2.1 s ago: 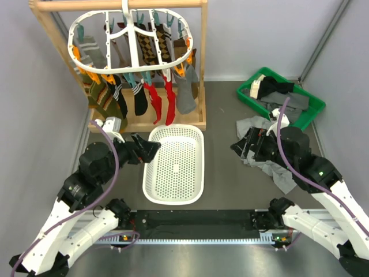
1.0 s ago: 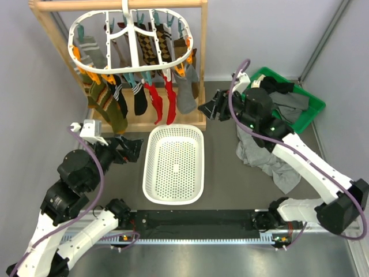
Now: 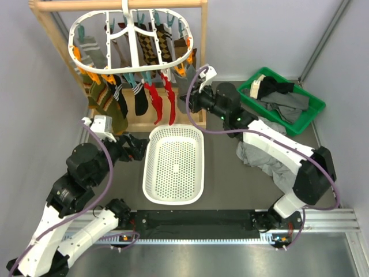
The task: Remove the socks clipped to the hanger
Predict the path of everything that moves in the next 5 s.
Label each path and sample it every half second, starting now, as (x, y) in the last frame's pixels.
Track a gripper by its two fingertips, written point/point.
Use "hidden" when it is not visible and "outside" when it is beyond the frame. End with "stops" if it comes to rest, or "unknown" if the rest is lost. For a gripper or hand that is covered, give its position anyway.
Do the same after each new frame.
grey sock: (184, 91) (183, 91) (182, 91) (182, 92) (176, 98) (169, 104) (163, 107) (165, 109) (165, 109) (165, 110) (169, 142)
grey sock: (190, 81) (190, 81) (189, 82) (189, 83) (188, 86) (181, 92) (177, 98) (182, 100) (182, 100) (182, 100) (178, 102)
brown sock: (190, 70) (190, 70) (190, 70) (190, 71) (191, 72) (189, 79) (189, 88) stops
brown sock: (183, 61) (183, 61) (183, 61) (184, 61) (187, 64) (191, 71) (194, 80) hidden hidden hidden hidden
robot's left gripper: (128, 136)/(148, 138) (138, 130)/(158, 132) (133, 133)/(153, 136) (133, 130)/(154, 133) (158, 120)/(176, 125) (175, 120)/(176, 120) (177, 128)/(177, 128) (176, 132)/(176, 132) (177, 132)/(177, 132) (178, 133)/(178, 133) (175, 142)/(175, 142)
robot's right gripper: (180, 96)/(180, 96) (180, 96)/(191, 87) (178, 94)/(186, 87) (172, 95)/(172, 95) (169, 97)/(169, 96) (166, 103)/(166, 102) (167, 76)/(181, 69) (157, 84)/(173, 75) (156, 81)/(173, 73) (155, 81)/(164, 77) (158, 81)/(160, 80)

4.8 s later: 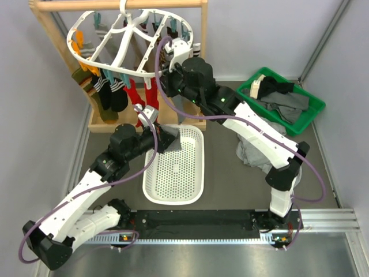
grey sock: (170, 138) (167, 151) (166, 168) stops
grey sock: (178, 102) (179, 101) (180, 102) (179, 103) (178, 103) (178, 105) (176, 110) (173, 114) (169, 115) (172, 115) (176, 116)
brown sock: (190, 90) (190, 90) (191, 90) (192, 91) (192, 92) (192, 94) (191, 98) (189, 101) (183, 101) (190, 99) (188, 100)
brown sock: hidden hidden hidden hidden (198, 89) (198, 90) (197, 93) (196, 95) (192, 96) (197, 94) (196, 95)
robot's left gripper: (177, 136)/(177, 136) (173, 155)/(173, 155) (160, 153)/(176, 154) (163, 128)/(180, 131) (174, 117)/(188, 119) (185, 115)/(185, 115) (185, 121)/(185, 121) (186, 128)/(186, 128) (183, 125)/(183, 125) (185, 126)/(185, 126) (187, 127)/(187, 127)
robot's right gripper: (158, 80)/(160, 80) (159, 80)/(160, 79) (158, 80)/(159, 80) (156, 80)/(157, 80) (155, 80)/(156, 80) (150, 84)/(158, 82) (161, 84)/(177, 77) (168, 82)/(183, 75) (163, 83)/(178, 76) (154, 85)/(169, 77) (151, 86)/(166, 78)

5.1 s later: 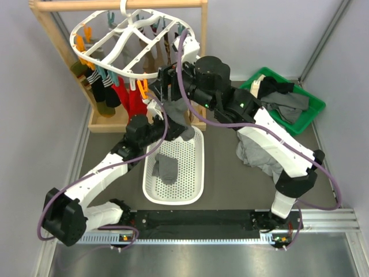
grey sock: (177, 116) (177, 116) (177, 116) (177, 115) (176, 114) (176, 117) (176, 115) (174, 115) (174, 116) (172, 119) (173, 140)
brown sock: (188, 100) (188, 100) (189, 100) (189, 100) (189, 99) (188, 99) (190, 97) (185, 97) (184, 99) (181, 99) (175, 98)
brown sock: (195, 95) (195, 95) (195, 95) (195, 95) (194, 95) (194, 95) (197, 93) (193, 94) (193, 95) (191, 96) (185, 98)
robot's right gripper: (149, 86)/(164, 78) (140, 88)/(154, 82) (137, 87)/(148, 83) (143, 81)/(143, 81) (140, 79)/(141, 79) (134, 88)/(146, 85) (152, 77)/(167, 71) (163, 76)/(178, 70) (154, 84)/(169, 77) (157, 79)/(168, 74) (161, 75)/(162, 75)

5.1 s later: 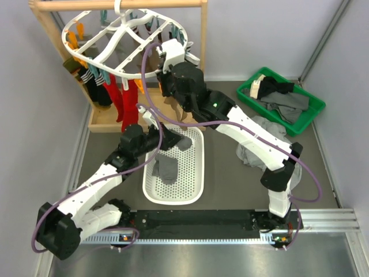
brown sock: (174, 98) (174, 99) (173, 101) (172, 103) (170, 106) (167, 110) (164, 113) (163, 114) stops
robot's left gripper: (183, 137)/(183, 137) (171, 154)/(183, 154) (164, 124)/(179, 123) (158, 121)/(174, 121) (169, 115)/(175, 114) (171, 116)/(171, 116) (169, 127)/(169, 127) (168, 130)/(168, 130) stops
robot's right gripper: (160, 76)/(161, 75) (154, 79)/(155, 79) (151, 78)/(152, 78) (148, 79)/(148, 79) (147, 79)/(148, 79) (146, 83)/(158, 81) (158, 84)/(175, 79) (163, 71)/(181, 68) (158, 74)/(173, 72) (156, 76)/(169, 74) (153, 78)/(169, 76)

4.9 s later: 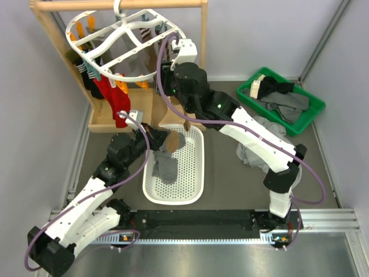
brown sock: (162, 117) (162, 117) (162, 117) (162, 117) (165, 145) (167, 156) (164, 149) (162, 157) (164, 167) stops
brown sock: (184, 101) (182, 101) (181, 101) (179, 101) (183, 100) (183, 100) (184, 104) (176, 101) (182, 104) stops
robot's left gripper: (169, 131)/(169, 131) (169, 131)/(169, 131) (169, 131)/(169, 131) (169, 131)/(169, 131) (169, 133)/(169, 133) (163, 150)/(176, 151) (160, 132)/(176, 131) (155, 151)/(171, 143) (151, 159)/(166, 145) (155, 145)/(171, 139) (167, 118)/(184, 117)
robot's right gripper: (155, 77)/(169, 75) (154, 80)/(170, 78) (155, 78)/(171, 76) (156, 77)/(170, 76) (162, 73)/(163, 73) (156, 76)/(157, 76) (156, 72)/(157, 72) (156, 72)/(157, 72) (156, 74)/(157, 74) (154, 75)/(155, 75) (153, 74)/(154, 74)

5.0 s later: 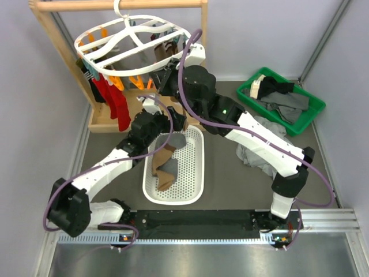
brown sock: (179, 104) (178, 105) (169, 111) (167, 116) (168, 120) (169, 120) (171, 119) (171, 119) (172, 119) (171, 122) (169, 148)
robot's left gripper: (168, 117)/(185, 116) (177, 115)/(189, 115) (178, 117)/(178, 117) (174, 128)/(174, 128) (175, 135)/(175, 135) (178, 138)/(178, 138) (181, 139)/(181, 139) stops
robot's right gripper: (153, 74)/(154, 74) (152, 74)/(154, 74) (152, 76)/(166, 76) (159, 81)/(178, 75) (156, 88)/(173, 81) (159, 83)/(176, 76) (160, 77)/(175, 72) (163, 75)/(175, 72) (164, 72)/(173, 70) (164, 69)/(173, 68) (168, 66)/(170, 66)

